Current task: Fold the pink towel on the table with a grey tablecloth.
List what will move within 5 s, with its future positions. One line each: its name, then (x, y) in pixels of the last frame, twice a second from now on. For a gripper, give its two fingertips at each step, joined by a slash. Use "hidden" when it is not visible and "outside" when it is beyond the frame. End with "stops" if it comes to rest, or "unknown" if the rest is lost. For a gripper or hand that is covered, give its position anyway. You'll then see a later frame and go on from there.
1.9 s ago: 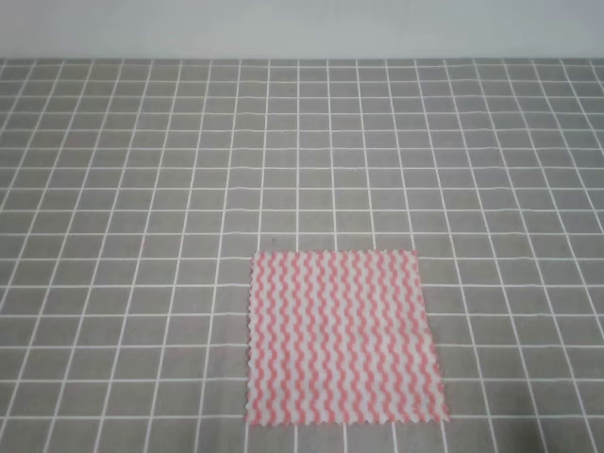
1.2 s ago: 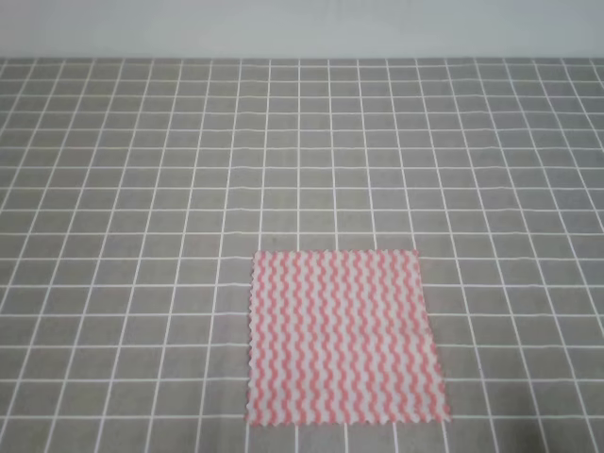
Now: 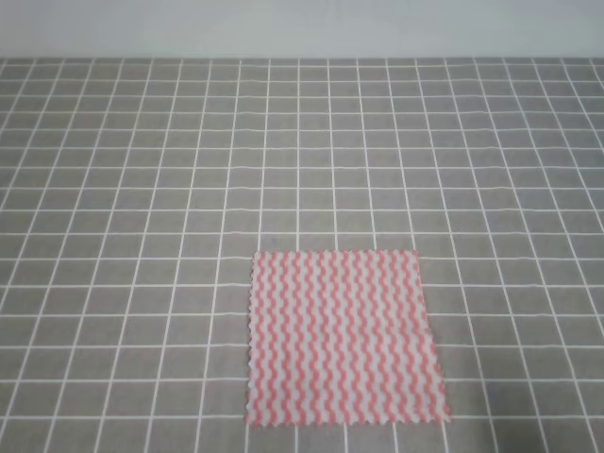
left gripper: outside (32, 326)/(36, 337) (117, 316)/(119, 329) (169, 309)/(170, 323) (168, 307)/(168, 321) (169, 307)/(169, 321) (171, 312)/(171, 325) (173, 318)/(173, 331) stops
right gripper: outside outside (577, 352)/(573, 368) (464, 359)/(463, 377) (438, 385)/(436, 402) (433, 389)/(429, 411) (424, 374)/(420, 395) (416, 363)/(412, 383) (417, 381)/(415, 405) (419, 387)/(417, 410) (418, 387)/(416, 409)

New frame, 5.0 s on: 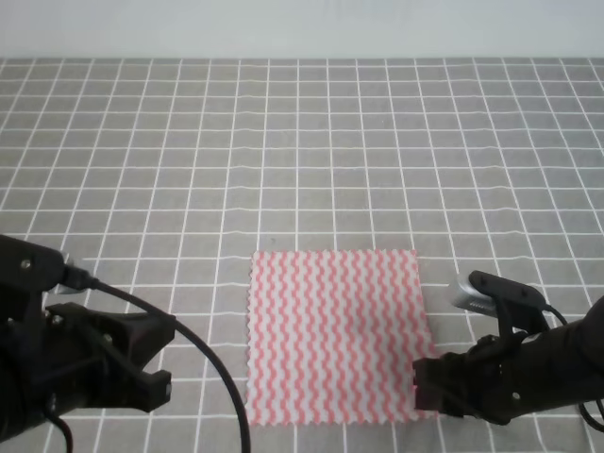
pink and white zigzag towel: (342, 338) (342, 340) (337, 329) (333, 318) (332, 315) (332, 314) (332, 314) (332, 314) (332, 314) (336, 310) (340, 304)
left gripper: (174, 321)/(174, 334) (175, 324)/(175, 337) (177, 323)/(176, 334) (217, 347)/(221, 357) (241, 367)/(257, 398) (256, 368)/(274, 408) (262, 366)/(274, 400) (261, 369)/(270, 396) (263, 373)/(266, 387) (261, 346)/(262, 354) (260, 313)/(260, 321)
right gripper: (418, 387)/(416, 409) (433, 399)/(432, 414) (419, 353)/(418, 364) (403, 314)/(401, 324) (401, 305)/(399, 316) (401, 305)/(399, 315) (401, 305)/(400, 315) (402, 305)/(400, 315) (402, 305)/(400, 315) (403, 300)/(401, 310) (406, 295)/(404, 305)

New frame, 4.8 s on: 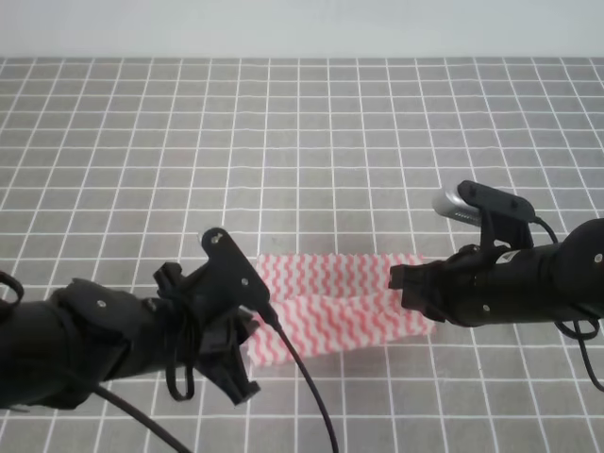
pink and white zigzag towel: (340, 305) (342, 303) (343, 301) (343, 297) (343, 294) (343, 293) stops
left gripper: (259, 318)/(259, 326) (262, 306)/(262, 313) (265, 293)/(265, 301) (268, 284)/(268, 291) (268, 273)/(268, 281) (268, 272)/(268, 280) (271, 275)/(271, 283) (270, 272)/(270, 281) (268, 269)/(268, 278) (270, 263)/(271, 272) (269, 221)/(270, 230)
right gripper: (404, 295)/(402, 306) (410, 294)/(408, 304) (416, 293)/(414, 302) (420, 288)/(418, 298) (418, 279)/(416, 289) (416, 279)/(414, 288) (413, 285)/(412, 294) (410, 275)/(408, 284) (411, 268)/(409, 278) stops

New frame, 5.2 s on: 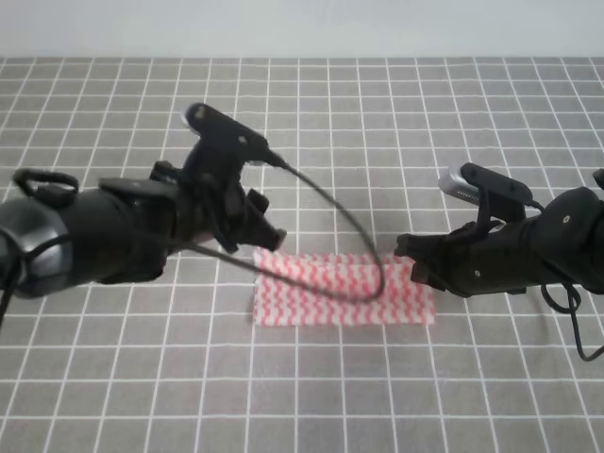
left gripper: (266, 199)/(266, 207) (291, 278)/(292, 286) (314, 282)/(314, 290) (328, 279)/(328, 287) (337, 276)/(336, 283) (338, 272)/(337, 279) (331, 252)/(330, 259) (308, 264)/(304, 275) (292, 293)/(287, 307) (288, 305)/(282, 319) (286, 295)/(281, 309)
right gripper: (413, 271)/(412, 280) (413, 270)/(412, 279) (413, 270)/(412, 279) (413, 270)/(412, 279) (412, 265)/(410, 275) (409, 254)/(407, 265) (401, 242)/(399, 253) (396, 257)/(393, 271) (394, 281)/(392, 295) (394, 297)/(393, 312) (401, 278)/(399, 293)

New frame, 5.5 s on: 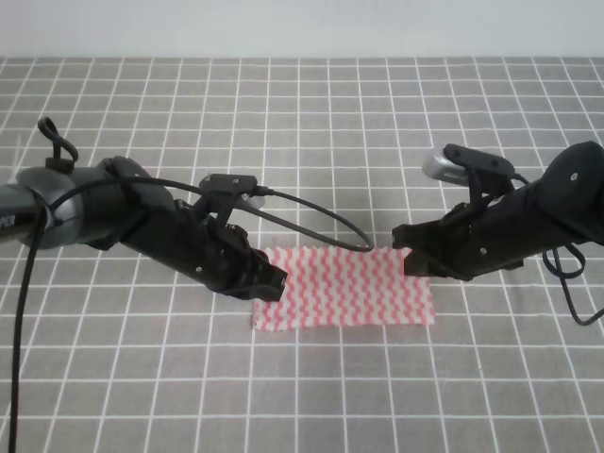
pink and white zigzag towel: (343, 287) (343, 287) (343, 287) (343, 287) (343, 286) (342, 284) (328, 283) (317, 284) (309, 284) (302, 285) (299, 285)
left gripper: (285, 285)/(279, 299) (285, 285)/(279, 299) (285, 285)/(279, 299) (285, 285)/(279, 299) (285, 287)/(279, 301) (285, 288)/(279, 302) (285, 287)/(280, 301) (284, 282)/(278, 296) (267, 270)/(262, 284) (257, 263)/(252, 277) (256, 262)/(252, 276)
right gripper: (407, 259)/(405, 274) (409, 262)/(406, 278) (411, 265)/(408, 282) (413, 267)/(408, 284) (410, 262)/(407, 276) (404, 253)/(402, 264) (366, 238)/(364, 250) (348, 235)/(346, 247) (330, 232)/(328, 244) (308, 236)/(307, 248) (293, 244)/(292, 256)

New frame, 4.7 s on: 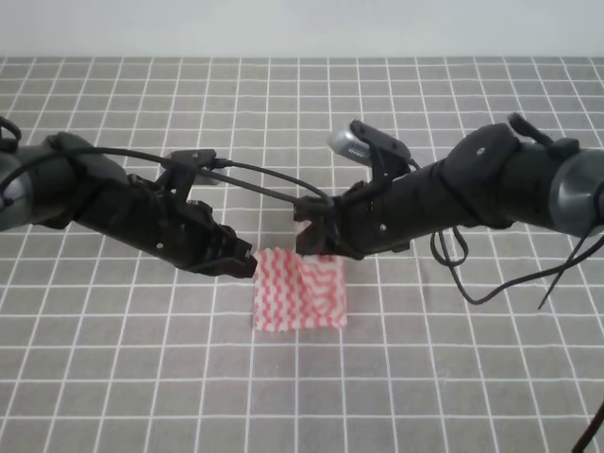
left gripper: (257, 262)/(252, 277) (256, 262)/(252, 276) (256, 262)/(251, 276) (252, 260)/(248, 274) (247, 258)/(242, 272) (255, 262)/(250, 275) (271, 276)/(266, 288) (264, 285)/(258, 297) (273, 261)/(267, 273) stops
right gripper: (298, 240)/(297, 252) (290, 247)/(288, 259) (281, 255)/(279, 266) (273, 258)/(270, 272) (266, 248)/(272, 263) (282, 248)/(296, 260) (319, 275)/(323, 286) (323, 290)/(327, 302) (330, 287)/(334, 300) (328, 276)/(332, 287) (327, 264)/(330, 275)

